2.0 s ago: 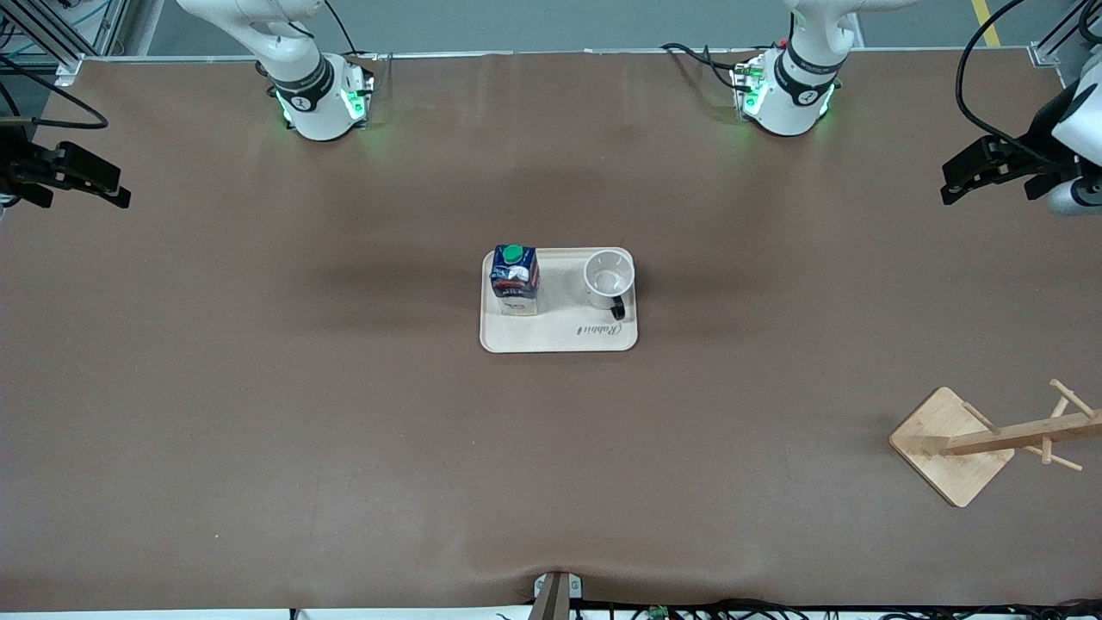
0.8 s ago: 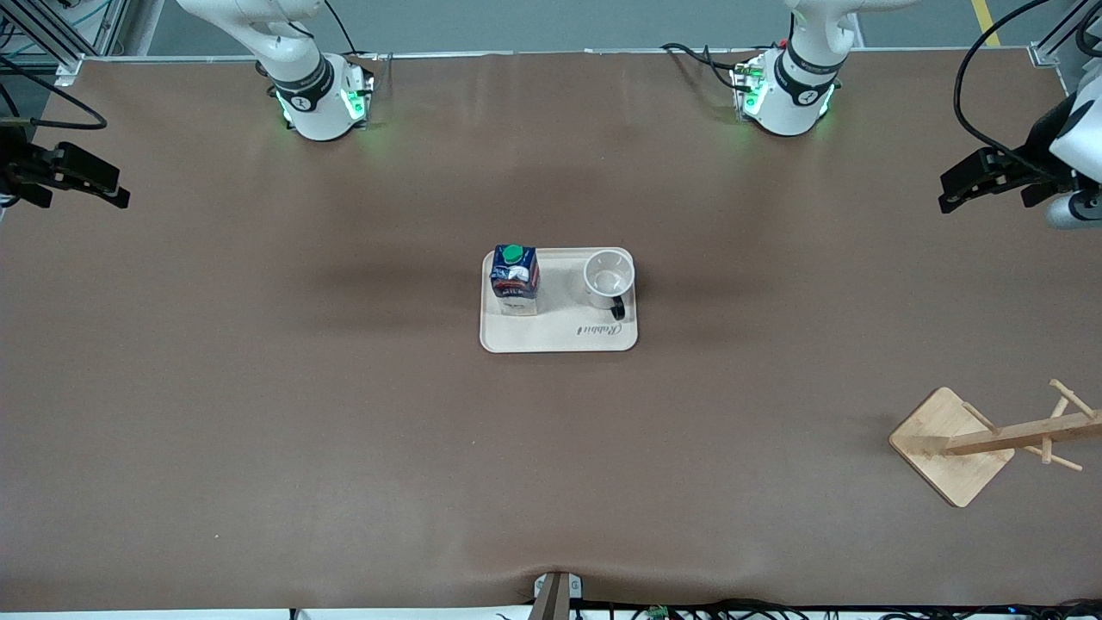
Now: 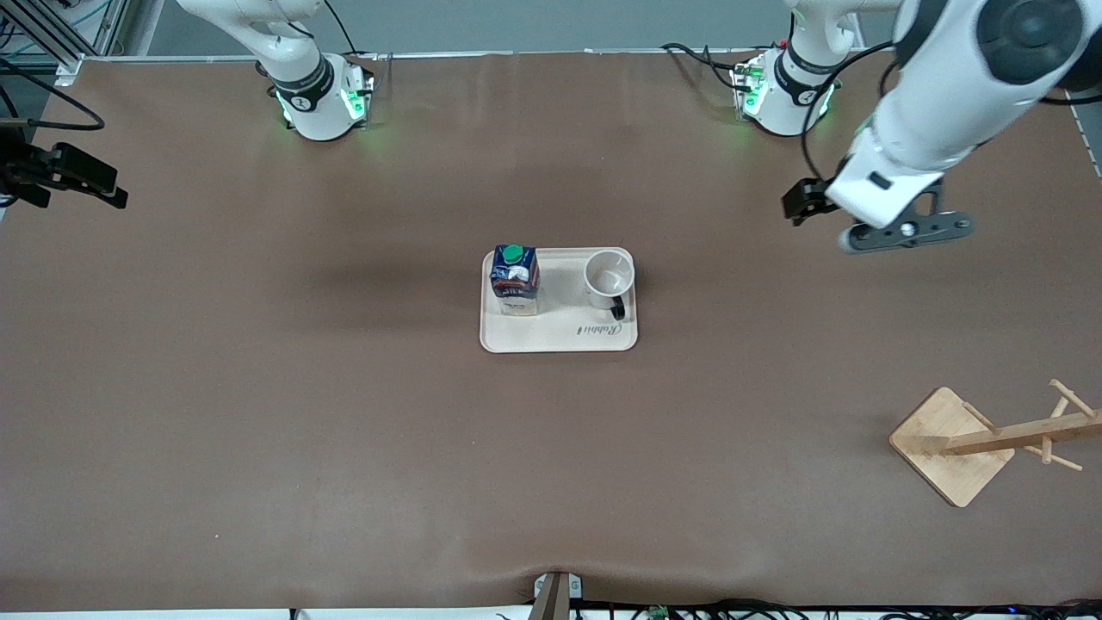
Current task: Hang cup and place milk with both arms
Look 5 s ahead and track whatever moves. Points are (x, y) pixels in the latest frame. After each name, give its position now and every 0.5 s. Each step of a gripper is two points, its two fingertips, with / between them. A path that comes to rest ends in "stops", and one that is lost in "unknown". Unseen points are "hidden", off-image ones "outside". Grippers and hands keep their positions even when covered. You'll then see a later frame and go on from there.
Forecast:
white smiley mug with black handle: (608, 279) (608, 279) (608, 279) (608, 279) (608, 279) (603, 281) (620, 291) (677, 308) (791, 299) (901, 299) (973, 307)
robot's left gripper: (798, 219)/(864, 211) (703, 239)/(759, 229) (644, 249)/(692, 240) (611, 265)/(649, 254) (604, 268)/(636, 257) (610, 269)/(622, 265) (612, 289)/(614, 288) (692, 303)/(695, 302) (826, 292)/(829, 292) (937, 299)/(940, 299) (1011, 306)/(1015, 307)
robot's right gripper: (52, 201)/(124, 201) (51, 201)/(123, 202) (53, 202)/(124, 203) (54, 204)/(125, 205) (57, 209)/(127, 210) (99, 241)/(164, 241) (175, 261)/(236, 257) (280, 264)/(337, 268) (412, 265)/(465, 276) (461, 273)/(512, 281) (478, 267)/(528, 274)

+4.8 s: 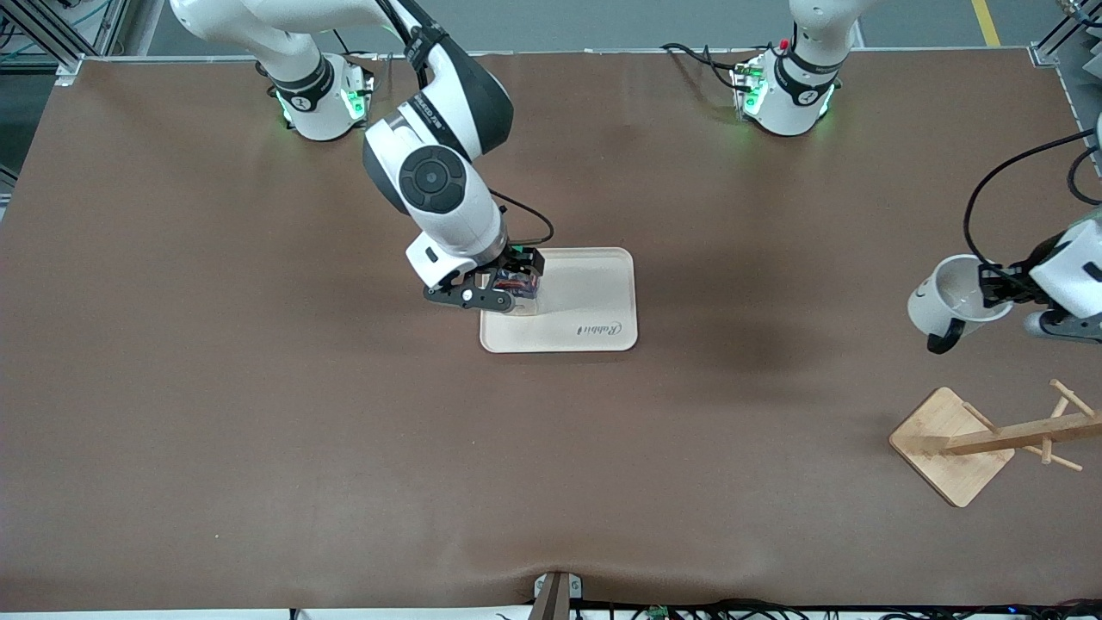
white smiley mug with black handle: (956, 300) (995, 317) (1013, 328) (1030, 339) (1047, 349) (1049, 365) (1031, 406) (1027, 411) (1032, 398) stops
blue and white milk carton: (515, 279) (515, 279) (496, 285) (476, 291) (448, 299) (367, 315) (275, 334) (235, 340) (224, 334) (223, 329) (225, 324)
robot's left gripper: (986, 301)/(990, 302) (1027, 323)/(1030, 323) (1045, 331)/(1049, 332) (1070, 344)/(1074, 345) (1091, 358)/(1095, 359) outside (1085, 367)/outside (1033, 348)/(1098, 354) (997, 325)/(1061, 323) (985, 308)/(1054, 306) (963, 272)/(1041, 273)
robot's right gripper: (476, 267)/(527, 273) (481, 269)/(531, 278) (493, 275)/(526, 281) (492, 280)/(523, 286) (418, 294)/(448, 304) (335, 314)/(365, 325) (237, 337)/(269, 344) (194, 343)/(225, 346) (181, 337)/(212, 341) stops

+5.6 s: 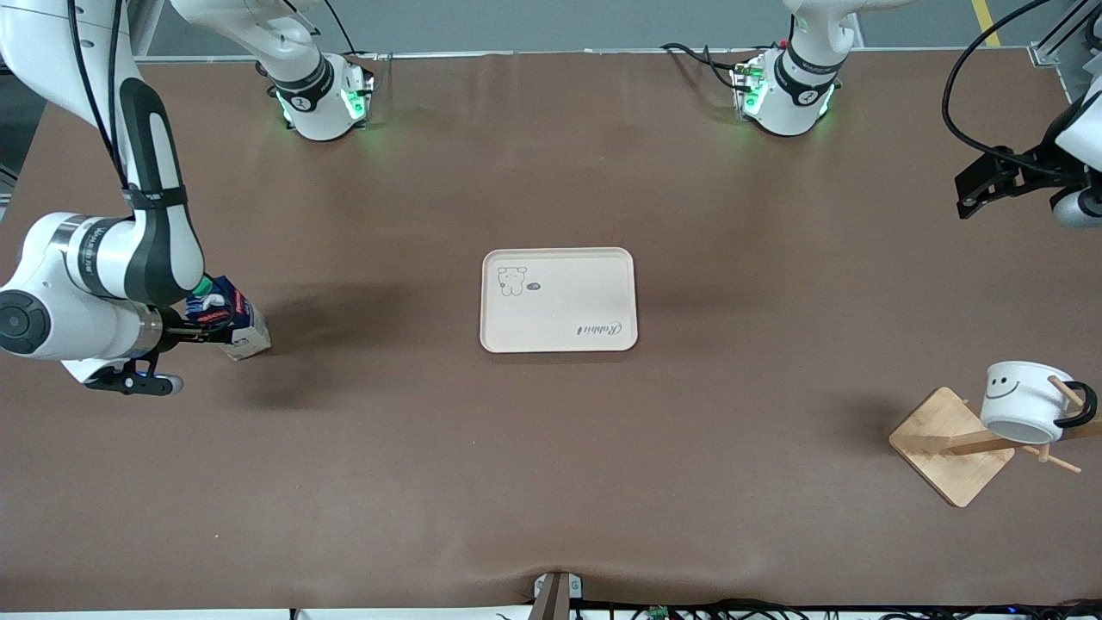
robot's left gripper: (964, 213)/(1049, 209) (969, 182)/(1053, 178) (970, 176)/(1054, 172) (965, 172)/(1046, 169) (947, 175)/(1023, 172) (955, 188)/(1033, 183) stops
robot's right gripper: (174, 328)/(225, 333) (171, 327)/(222, 332) (168, 336)/(219, 342) (149, 359)/(201, 365) (120, 343)/(173, 346) (70, 276)/(127, 279) (71, 224)/(135, 227) (39, 224)/(109, 227) stops

